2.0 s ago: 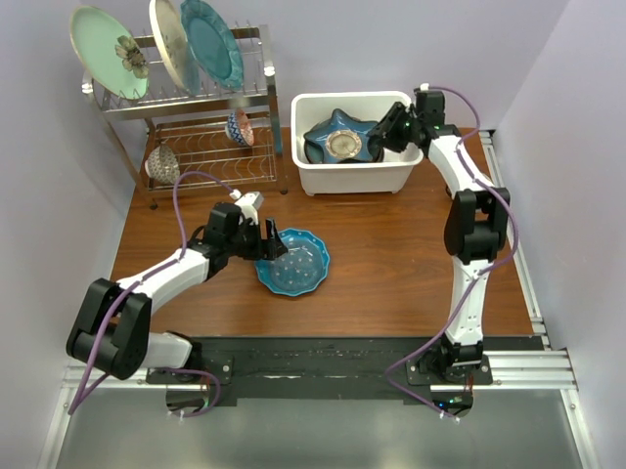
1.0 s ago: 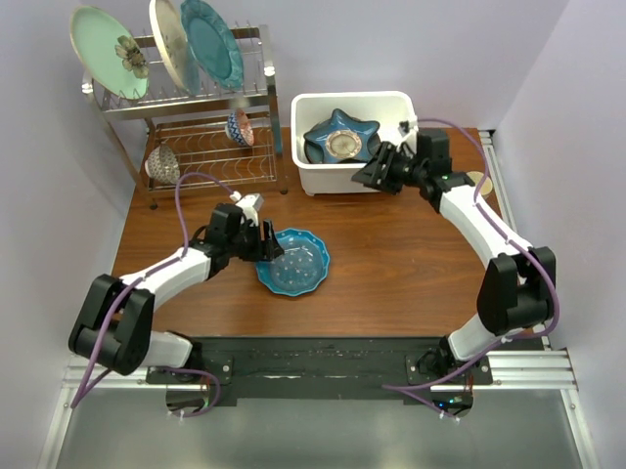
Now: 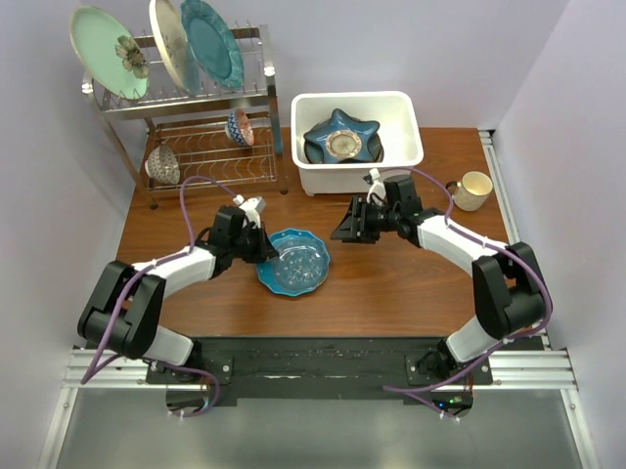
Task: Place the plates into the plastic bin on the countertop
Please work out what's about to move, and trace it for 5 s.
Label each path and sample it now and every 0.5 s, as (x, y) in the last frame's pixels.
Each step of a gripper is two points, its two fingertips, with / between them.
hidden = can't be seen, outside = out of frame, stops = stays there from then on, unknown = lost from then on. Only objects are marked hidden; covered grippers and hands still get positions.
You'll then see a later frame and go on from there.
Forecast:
clear glass plate: (297, 262) (302, 260) (305, 258) (305, 258) (303, 261) (305, 259) (312, 237) (322, 195) (322, 164) (327, 146) (336, 133)
robot's left gripper: (277, 254)/(277, 254) (278, 248)/(278, 248) (283, 246)/(283, 246) (282, 246)/(283, 246) (266, 241)/(286, 241) (255, 238)/(279, 238) (248, 233)/(274, 232) (247, 236)/(274, 235) stops
robot's right gripper: (332, 236)/(342, 239) (325, 243)/(335, 245) (319, 253)/(327, 255) (319, 257)/(320, 257) (317, 259)/(318, 259) (319, 258)/(320, 258) (327, 239)/(328, 239) (338, 194)/(339, 194) (338, 164)/(338, 164) (343, 148)/(344, 148) (350, 137)/(351, 138)

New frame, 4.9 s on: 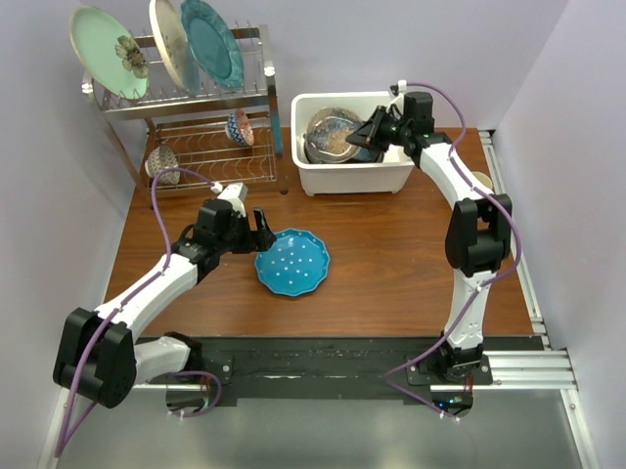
robot's left gripper: (248, 238)/(274, 238) (248, 238)/(274, 237) (248, 240)/(274, 239) (248, 240)/(274, 239) (248, 239)/(274, 238) (247, 240)/(273, 239) (244, 246)/(270, 244) (248, 261)/(267, 259) (257, 264)/(264, 263) (264, 259)/(264, 259) (262, 260)/(262, 260)
robot's right gripper: (349, 140)/(350, 140) (354, 131)/(355, 131) (357, 138)/(359, 139) (352, 132)/(364, 141) (361, 135)/(378, 144) (375, 130)/(394, 138) (372, 166)/(391, 173) (355, 197)/(373, 202) (348, 215)/(366, 219) (337, 240)/(353, 244) (331, 254)/(345, 259)

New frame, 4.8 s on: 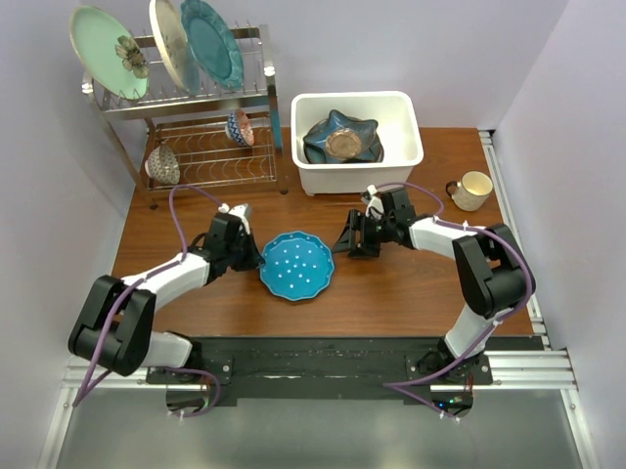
blue polka-dot plate: (296, 266) (296, 267) (295, 268) (301, 263) (303, 259) (303, 259) (305, 261) (310, 262) (322, 237) (325, 210) (325, 176)
robot's left gripper: (262, 261)/(262, 261) (262, 260)/(262, 260) (260, 259)/(260, 259) (267, 254)/(267, 254) (270, 250)/(270, 250) (266, 250)/(275, 248) (257, 247)/(279, 243) (245, 234)/(268, 229) (234, 234)/(260, 228) (237, 243)/(262, 236) (239, 247)/(264, 242)
robot's right gripper: (333, 251)/(347, 255) (328, 252)/(341, 258) (327, 254)/(339, 260) (324, 258)/(335, 263) (323, 255)/(326, 257) (323, 255)/(326, 257) (323, 258)/(326, 260) (330, 264)/(333, 266) (343, 236)/(346, 238) (348, 211)/(351, 212) (349, 178)/(351, 180)

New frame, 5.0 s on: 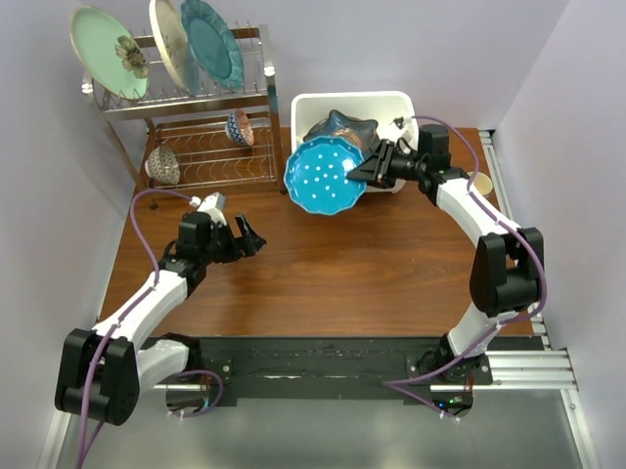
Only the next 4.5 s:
blue polka-dot plate: (325, 175) (330, 142) (340, 126) (342, 129) (342, 134) stops
robot's right gripper: (349, 175)/(352, 178) (353, 146)/(355, 149) (361, 130)/(363, 134) (362, 132)/(365, 136) (362, 138)/(365, 142) (359, 134)/(367, 143) (369, 125)/(381, 137) (379, 121)/(396, 132) (390, 140)/(415, 149) (401, 175)/(431, 183)

